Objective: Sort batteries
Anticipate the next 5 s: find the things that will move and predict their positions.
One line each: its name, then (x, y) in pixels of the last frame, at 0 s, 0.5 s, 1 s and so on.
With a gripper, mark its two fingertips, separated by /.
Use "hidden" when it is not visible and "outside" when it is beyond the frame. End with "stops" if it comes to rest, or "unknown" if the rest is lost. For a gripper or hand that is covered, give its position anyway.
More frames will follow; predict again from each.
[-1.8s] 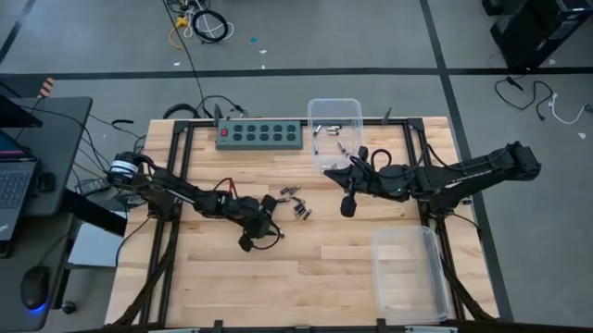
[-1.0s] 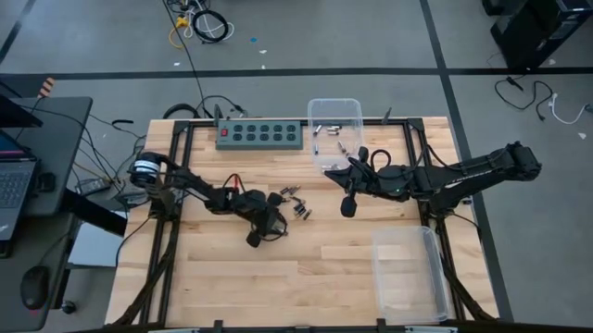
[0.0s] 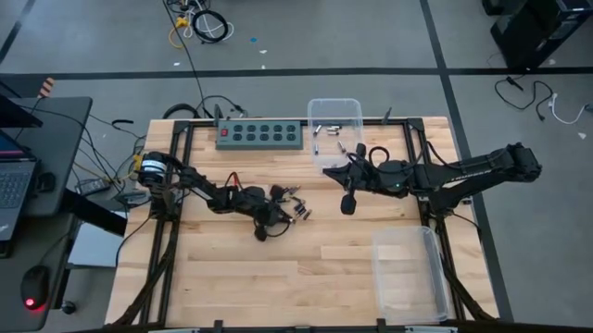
silver battery: (293, 221) (303, 201) (306, 188) (300, 187) (290, 189) (295, 185) (299, 182) (300, 177) (302, 165) (304, 153) (318, 144)
robot's left gripper: (291, 216)/(291, 218) (301, 198)/(301, 200) (305, 186)/(305, 188) (294, 184)/(295, 186) (288, 187)/(288, 189) (294, 177)/(294, 179) (297, 181)/(297, 184) (297, 179)/(298, 182) (298, 167)/(300, 177) (295, 162)/(298, 173) (289, 161)/(293, 170)
robot's right gripper: (323, 172)/(323, 172) (323, 169)/(323, 169) (311, 185)/(311, 185) (303, 189)/(303, 187) (293, 197)/(295, 186) (290, 187)/(293, 174) (290, 186)/(292, 174) (291, 182)/(291, 178) (291, 174)/(292, 171) (295, 159)/(296, 156) (323, 131)/(325, 129)

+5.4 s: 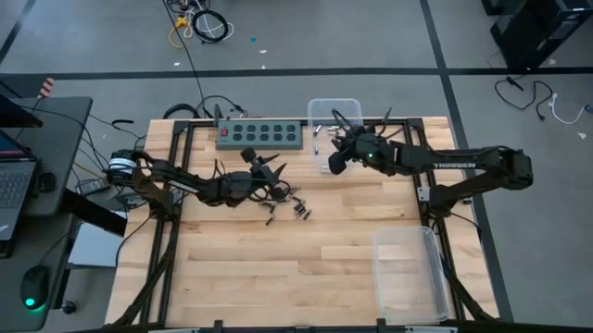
robot's left gripper: (280, 155)/(286, 163) (280, 155)/(286, 163) (283, 161)/(289, 169) (282, 170)/(287, 179) (271, 197)/(271, 208) (262, 203)/(261, 213) (265, 204)/(264, 214) (260, 202)/(259, 212) (232, 193)/(234, 203) (232, 196)/(235, 204) (236, 196)/(239, 204)
robot's right gripper: (332, 141)/(334, 140) (328, 144)/(331, 142) (326, 141)/(330, 138) (320, 149)/(322, 144) (323, 154)/(326, 149) (332, 161)/(334, 156) (337, 161)/(339, 156) (337, 160)/(339, 155) (337, 152)/(340, 148) (338, 153)/(340, 148) (343, 124)/(347, 120)

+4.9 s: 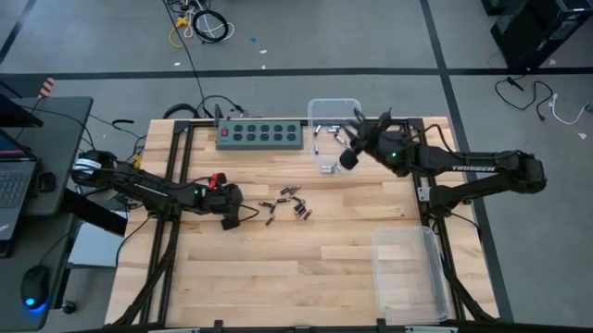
black and copper battery: hidden hidden hidden hidden hidden hidden hidden (235, 203) (237, 204) (241, 204) (249, 204)
robot's left gripper: (236, 196)/(239, 204) (244, 196)/(247, 205) (251, 194)/(254, 203) (252, 193)/(255, 202) (251, 194)/(255, 203) (237, 197)/(239, 207) (235, 201)/(237, 210) (233, 201)/(235, 210) (233, 202)/(236, 210) (237, 204)/(237, 205) (256, 196)/(256, 196)
robot's right gripper: (343, 127)/(347, 123) (337, 121)/(339, 118) (334, 131)/(334, 131) (333, 131)/(333, 131) (330, 138)/(330, 138) (328, 149)/(328, 149) (329, 150)/(329, 150) (329, 155)/(329, 155) (326, 146)/(326, 146) (324, 159)/(324, 159) (324, 170)/(324, 170)

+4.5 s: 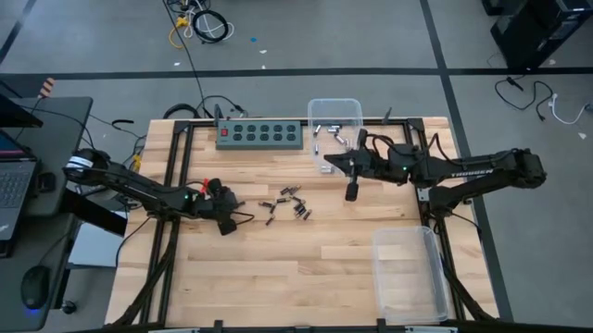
black and copper battery: (240, 204) (249, 204) (254, 203) (255, 203) (256, 203) (253, 199) (251, 199) (252, 198) (254, 198) hidden hidden
robot's left gripper: (237, 204)/(237, 205) (255, 196)/(255, 196) (252, 204)/(255, 212) (252, 204)/(256, 216) (248, 203)/(251, 210) (248, 204)/(248, 204) (238, 202)/(239, 204) (247, 194)/(251, 201) (250, 196)/(256, 200) stops
robot's right gripper: (324, 158)/(324, 158) (324, 169)/(324, 169) (324, 173)/(324, 173) (318, 178)/(318, 178) (316, 178)/(316, 178) (316, 178)/(316, 178) (316, 176)/(316, 176) (317, 172)/(317, 172) stops

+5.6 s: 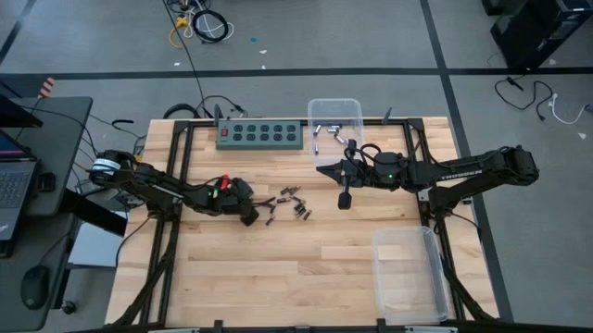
black and copper battery: hidden (251, 195) (255, 192) (277, 182) (281, 187) (289, 187) (294, 187) (293, 186) (299, 176) (320, 172) (350, 205)
robot's left gripper: (246, 194)/(251, 201) (244, 197)/(245, 198) (252, 193)/(252, 194) (275, 183)/(275, 183) (279, 186)/(280, 187) (288, 186)/(288, 186) (293, 186)/(293, 187) (293, 184)/(294, 187) (290, 168)/(295, 181) stops
robot's right gripper: (317, 169)/(317, 169) (317, 170)/(317, 170) (317, 170)/(317, 170) (302, 182)/(302, 182) (292, 190)/(293, 185) (288, 191)/(289, 180) (288, 190)/(289, 181) (288, 187)/(288, 185) (293, 177)/(293, 176) (321, 171)/(321, 170) (349, 209)/(349, 208)

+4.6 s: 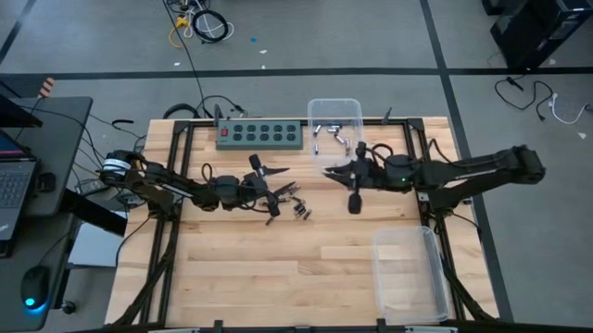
black and copper battery: (325, 172) (357, 213) (372, 236) (391, 253) hidden (389, 280) (401, 306) stops
robot's left gripper: (290, 169)/(295, 181) (288, 167)/(294, 179) (288, 167)/(293, 179) (287, 166)/(292, 179) (286, 166)/(292, 178) (286, 166)/(292, 178) (287, 171)/(292, 183) (285, 195)/(285, 209) (264, 201)/(264, 213) stops
robot's right gripper: (326, 174)/(326, 173) (355, 216)/(355, 215) (369, 238)/(369, 237) (391, 258)/(391, 257) (393, 254)/(394, 253) (392, 253)/(393, 252) (378, 255)/(378, 253) (347, 210)/(346, 208) (326, 194)/(326, 191) stops

